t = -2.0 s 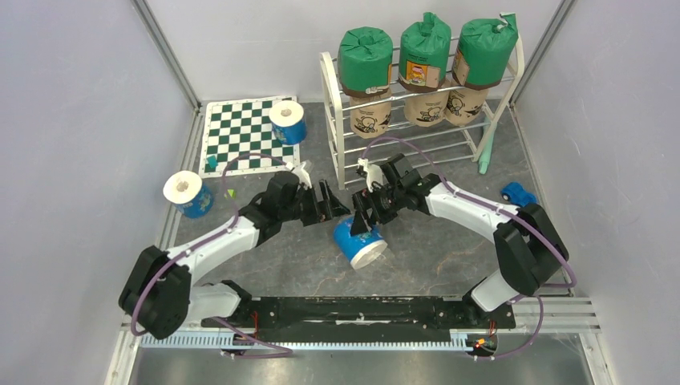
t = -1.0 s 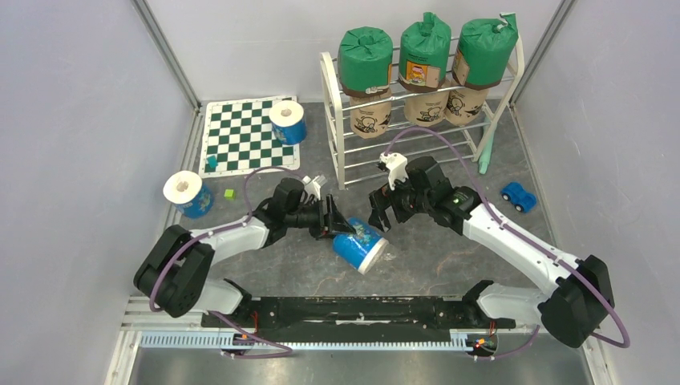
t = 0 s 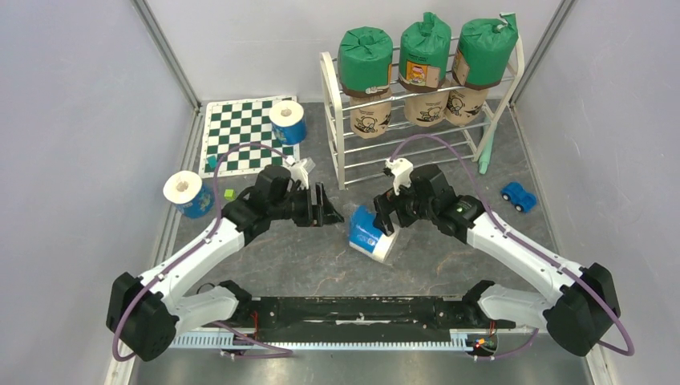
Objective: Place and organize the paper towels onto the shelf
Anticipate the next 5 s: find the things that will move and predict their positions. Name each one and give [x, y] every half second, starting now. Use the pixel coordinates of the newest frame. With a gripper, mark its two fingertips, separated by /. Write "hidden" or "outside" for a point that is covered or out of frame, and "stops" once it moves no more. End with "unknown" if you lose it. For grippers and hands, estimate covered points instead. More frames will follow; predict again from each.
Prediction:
blue-wrapped paper towel roll: [373, 234] [372, 231] [373, 232] [374, 234] [377, 235] [382, 237] [363, 237] [333, 238] [323, 237] stops
robot's left gripper: [327, 219]/[343, 219] [342, 220]/[359, 221] [345, 216]/[363, 218] [350, 220]/[368, 220] [363, 230]/[377, 227] [372, 231]/[380, 227] [352, 211]/[363, 212] [325, 231]/[336, 240] [318, 227]/[342, 250] [293, 209]/[321, 221] [262, 217]/[289, 216]
robot's right gripper: [374, 223]/[396, 207] [380, 239]/[402, 222] [379, 234]/[401, 218] [387, 219]/[413, 205] [386, 223]/[412, 210] [385, 224]/[411, 211] [389, 219]/[416, 206] [390, 220]/[417, 207] [388, 220]/[414, 207] [375, 218]/[394, 206] [343, 232]/[357, 217]

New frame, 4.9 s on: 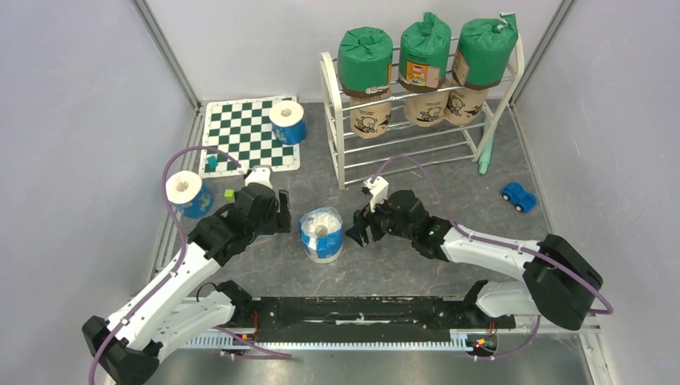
blue-wrapped paper towel roll: [322, 235] [322, 235] [308, 241] [308, 242] [306, 243] [303, 238] [335, 217] [367, 196] [379, 180] [377, 169] [377, 166]
robot's left gripper: [261, 217]/[289, 216] [264, 220]/[292, 219] [244, 212]/[273, 208] [224, 210]/[253, 202] [210, 212]/[239, 201] [207, 213]/[235, 201] [203, 214]/[230, 201] stops
robot's right gripper: [346, 232]/[361, 218] [327, 234]/[337, 220] [312, 246]/[322, 228] [322, 257]/[327, 229] [312, 265]/[307, 241] [302, 262]/[297, 242] [311, 247]/[310, 237] [363, 210]/[366, 201] [371, 193]/[376, 184] [368, 178]/[374, 170] [365, 171]/[371, 164]

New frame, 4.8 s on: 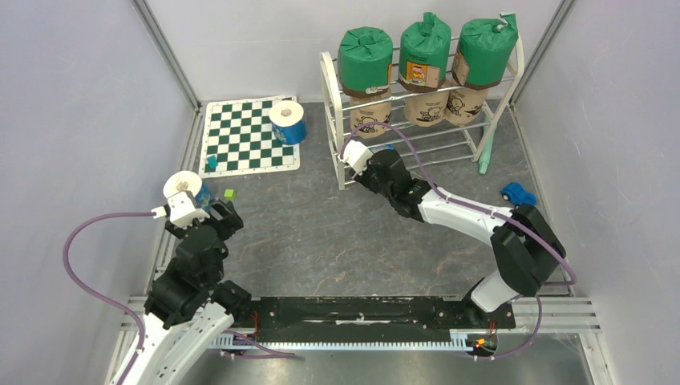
blue-wrapped paper towel roll: [377, 167] [377, 164] [376, 162] [375, 159] [374, 157] [373, 156] [373, 156] [373, 156] [367, 156] stops
robot's left gripper: [202, 215]/[229, 201] [202, 215]/[229, 201] [202, 215]/[228, 201] [202, 215]/[229, 202] [202, 214]/[228, 201] [201, 214]/[228, 200] [208, 211]/[236, 198] [216, 203]/[248, 193] stops
robot's right gripper: [365, 173]/[371, 165] [365, 169]/[371, 162] [363, 165]/[369, 158] [360, 164]/[372, 150] [358, 170]/[378, 148] [361, 172]/[384, 149] [385, 196]/[410, 179] [381, 178]/[404, 167] [368, 167]/[384, 158] [361, 169]/[373, 162] [360, 173]/[377, 163]

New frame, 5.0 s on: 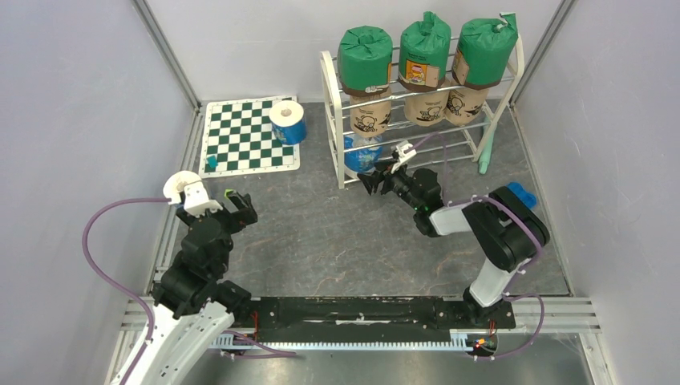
blue-wrapped paper towel roll: [188, 195] [188, 195] [188, 195] [188, 195] [187, 192] [186, 189] [189, 187] [193, 188] [198, 188] [231, 173] [279, 169]
robot's left gripper: [215, 205]/[246, 194] [219, 204]/[251, 194] [212, 194]/[245, 182] [171, 205]/[195, 183] [167, 207]/[186, 184] [164, 198]/[182, 176] [155, 198]/[173, 174] [163, 199]/[179, 180] [178, 197]/[187, 186] [205, 180]/[211, 168] [263, 176]/[267, 167]
robot's right gripper: [359, 173]/[374, 163] [383, 178]/[408, 166] [405, 187]/[435, 176] [408, 190]/[439, 180] [409, 190]/[440, 181] [409, 191]/[440, 181] [404, 196]/[434, 186] [405, 197]/[436, 187] [406, 196]/[437, 186] [392, 204]/[419, 186] [374, 216]/[393, 189]

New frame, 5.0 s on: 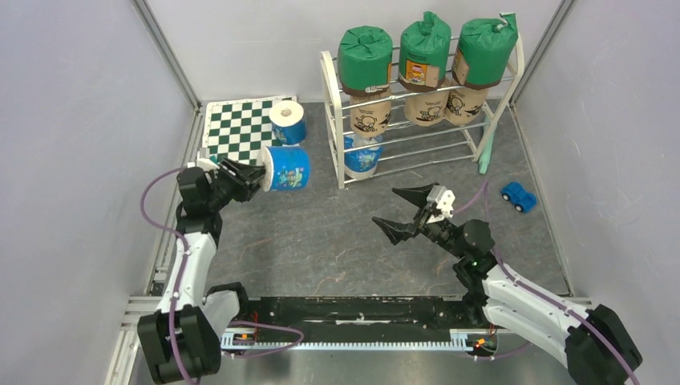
blue-wrapped paper towel roll: [284, 169] [297, 177] [308, 183] [308, 181] [308, 182] [310, 184] [311, 186] [315, 190] [330, 197] [358, 207] [368, 217]
robot's left gripper: [265, 177]/[268, 168] [290, 185]/[288, 177] [302, 187]/[298, 181] [303, 185]/[298, 179] [304, 185]/[298, 179] [305, 186]/[300, 181] [306, 188]/[301, 182] [308, 192]/[304, 186] [310, 195]/[307, 188] [263, 179]/[286, 175] [244, 197]/[271, 192]
robot's right gripper: [373, 217]/[391, 189] [350, 219]/[360, 185] [329, 212]/[336, 177] [327, 210]/[334, 176] [327, 211]/[335, 177] [326, 218]/[333, 184] [323, 219]/[328, 188] [324, 213]/[326, 196] [333, 217]/[336, 201] [367, 227]/[373, 214] [364, 224]/[367, 211]

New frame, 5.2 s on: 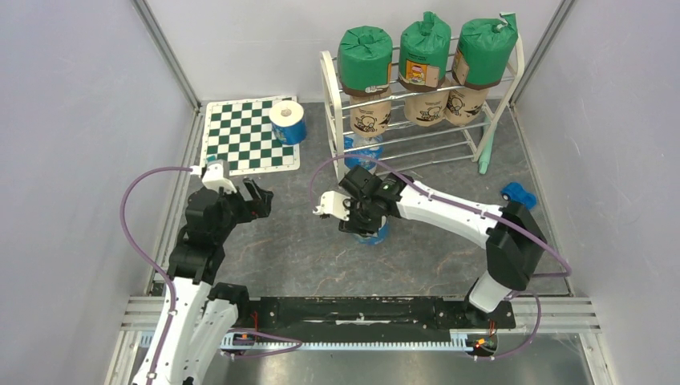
blue-wrapped paper towel roll: [369, 221] [367, 222] [365, 221] [367, 215] [368, 209] [368, 207] [367, 206] [366, 205] [366, 203] [376, 203] [393, 198]
robot's right gripper: [364, 234]/[365, 221] [365, 243]/[365, 212] [371, 232]/[385, 201] [376, 241]/[398, 218] [398, 201]/[428, 190] [378, 213]/[405, 197] [366, 220]/[392, 205] [363, 215]/[389, 201] [360, 213]/[385, 199] [377, 210]/[396, 199] [395, 205]/[414, 196]

